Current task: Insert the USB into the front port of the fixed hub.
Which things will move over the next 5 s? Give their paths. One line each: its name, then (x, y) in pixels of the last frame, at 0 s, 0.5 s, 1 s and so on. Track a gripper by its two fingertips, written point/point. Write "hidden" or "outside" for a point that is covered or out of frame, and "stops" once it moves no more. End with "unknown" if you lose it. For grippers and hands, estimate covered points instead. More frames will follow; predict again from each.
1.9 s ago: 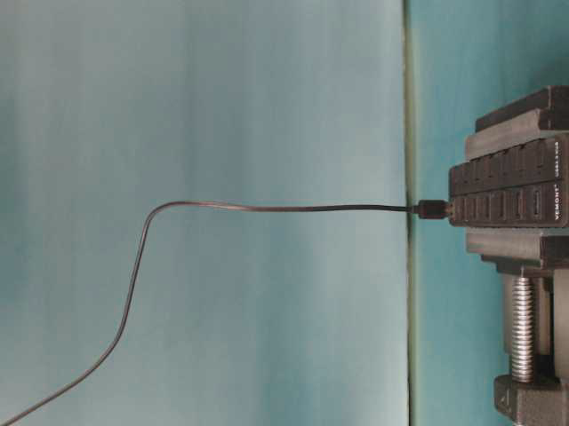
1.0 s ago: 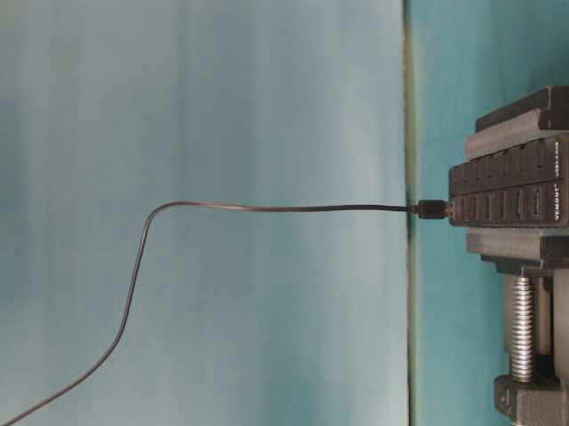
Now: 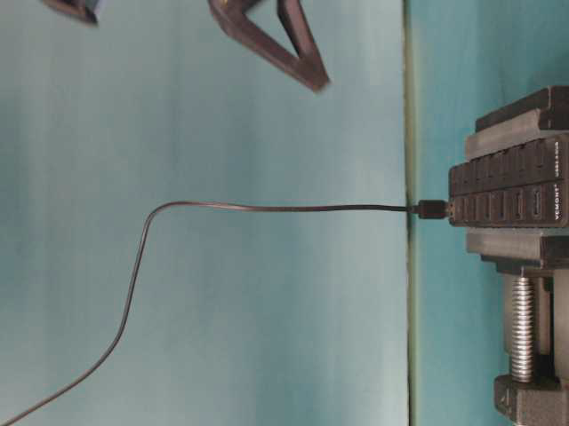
black USB plug with cable: (434, 209) (434, 209) (434, 209) (434, 209) (434, 209) (434, 209) (432, 209) (405, 213) (357, 222) (371, 221) (405, 215)
black robot gripper: (324, 87)/(321, 85) (362, 130)/(359, 128) (401, 173)/(398, 171) (415, 190)/(407, 188) (429, 219)/(413, 207) (433, 222)/(422, 212) (428, 218)/(423, 213) (396, 221)/(393, 217) (346, 230)/(343, 225) (358, 229)/(355, 223) (391, 224)/(387, 218)

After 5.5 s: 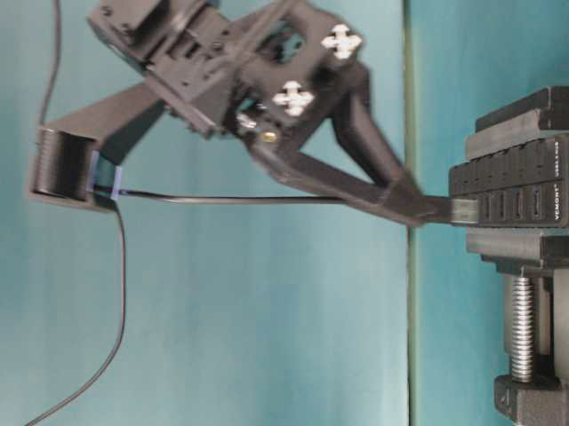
black USB plug with cable: (441, 209) (473, 203) (494, 200) (499, 204) (506, 205) (507, 206) (508, 206) (509, 204) (511, 203) (515, 203) (517, 202)
black robot gripper: (426, 220)/(421, 213) (462, 213)/(453, 206) (484, 210)/(473, 203) (489, 213)/(478, 205) (496, 215)/(484, 207) (495, 216)/(484, 208) (499, 215)/(488, 208) (505, 214)/(494, 207) (511, 213)/(500, 206) (517, 214)/(507, 206) (522, 214)/(511, 206)

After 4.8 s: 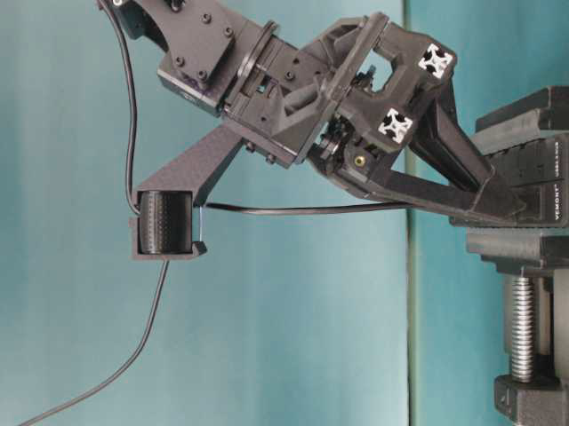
black robot gripper: (521, 214)/(510, 206) (522, 214)/(512, 206) (523, 214)/(512, 206) (538, 207)/(505, 200) (554, 199)/(499, 193) (550, 197)/(496, 192) (524, 195)/(477, 190) (513, 182)/(470, 183) (503, 175)/(461, 177) (471, 178)/(434, 181) (470, 172)/(432, 176)

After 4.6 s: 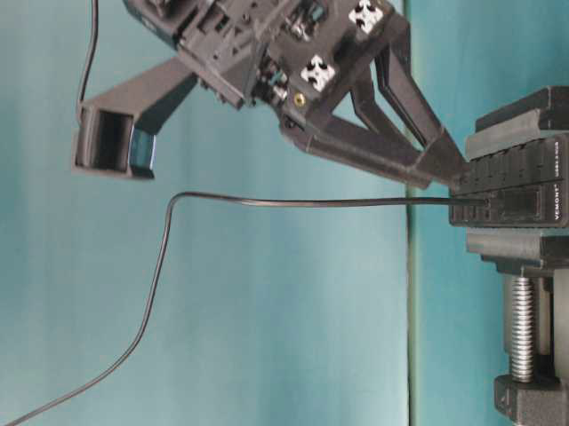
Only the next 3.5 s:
black robot gripper: (463, 179)/(427, 183) (472, 170)/(434, 174) (474, 167)/(436, 173) (476, 165)/(438, 171) (482, 159)/(444, 166) (489, 154)/(449, 161) (482, 156)/(442, 163) (451, 159)/(417, 166)

